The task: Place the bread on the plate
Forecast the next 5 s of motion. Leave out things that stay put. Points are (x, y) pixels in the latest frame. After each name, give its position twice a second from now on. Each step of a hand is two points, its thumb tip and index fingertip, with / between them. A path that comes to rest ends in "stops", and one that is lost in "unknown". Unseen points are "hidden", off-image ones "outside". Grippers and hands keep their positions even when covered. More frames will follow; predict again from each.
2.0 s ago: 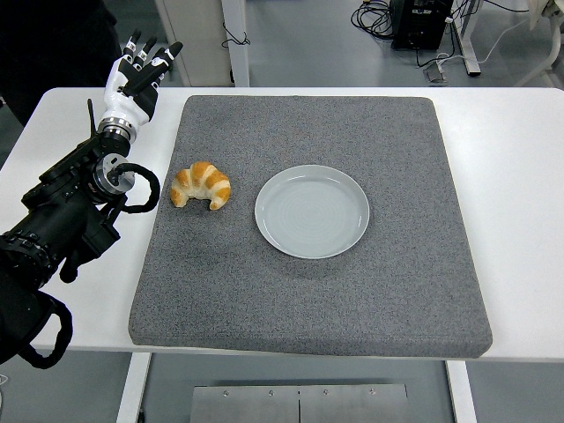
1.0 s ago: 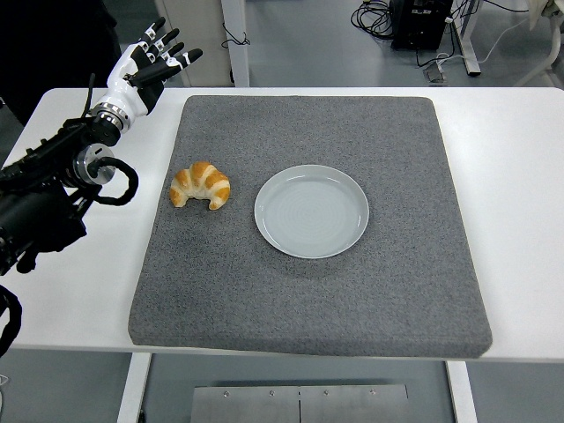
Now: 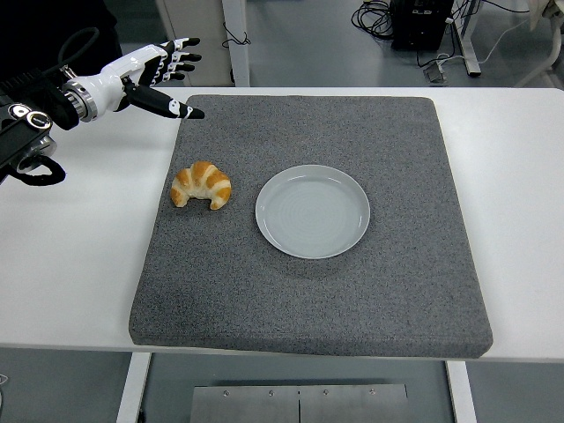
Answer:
croissant: (201, 184) (201, 184) (201, 184) (201, 184) (201, 184) (201, 185) (203, 177) (203, 150) (197, 106) (203, 68) (243, 48)
white and black robot hand: (202, 115)/(197, 41) (196, 163)/(211, 87) (197, 194)/(218, 122) (209, 204)/(229, 135) (210, 204)/(230, 138) (209, 204)/(230, 157) (211, 194)/(230, 162) (211, 167)/(229, 135) (207, 123)/(225, 89) (214, 87)/(235, 49) (253, 68)/(274, 28)

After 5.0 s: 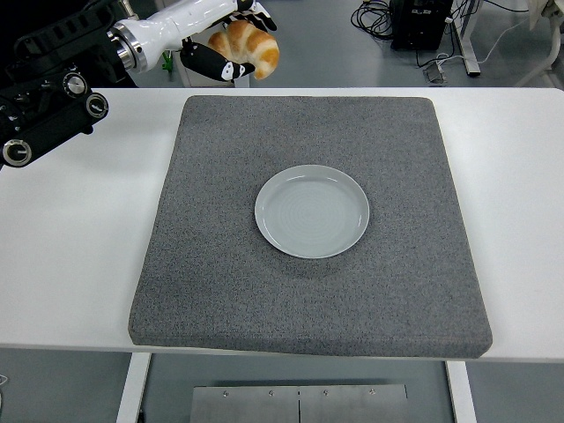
croissant: (243, 48) (288, 59) (324, 109) (330, 146) (324, 172) (322, 197) (315, 206) stops
white and black robot hand: (253, 68)/(274, 28) (296, 80)/(323, 40) (330, 128)/(362, 92) (336, 165)/(367, 134) (330, 188)/(359, 160) (327, 211)/(355, 185) (319, 220)/(347, 195) (317, 225)/(344, 200) (316, 227)/(351, 169) (305, 230)/(346, 161) (295, 167)/(318, 83)

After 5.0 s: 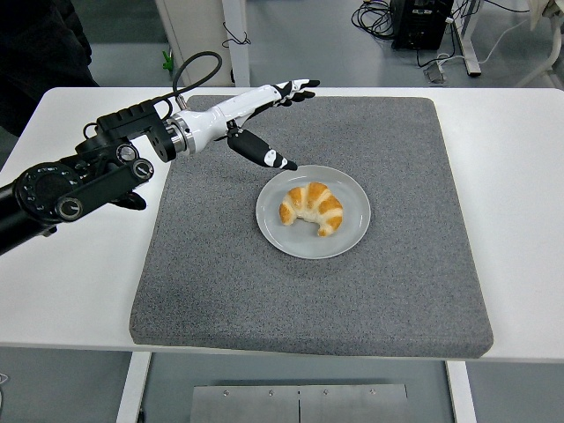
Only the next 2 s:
white and black robot hand: (295, 167)/(318, 83) (256, 94)/(238, 19) (221, 75)/(181, 23) (219, 77)/(175, 46) (209, 78)/(163, 55)

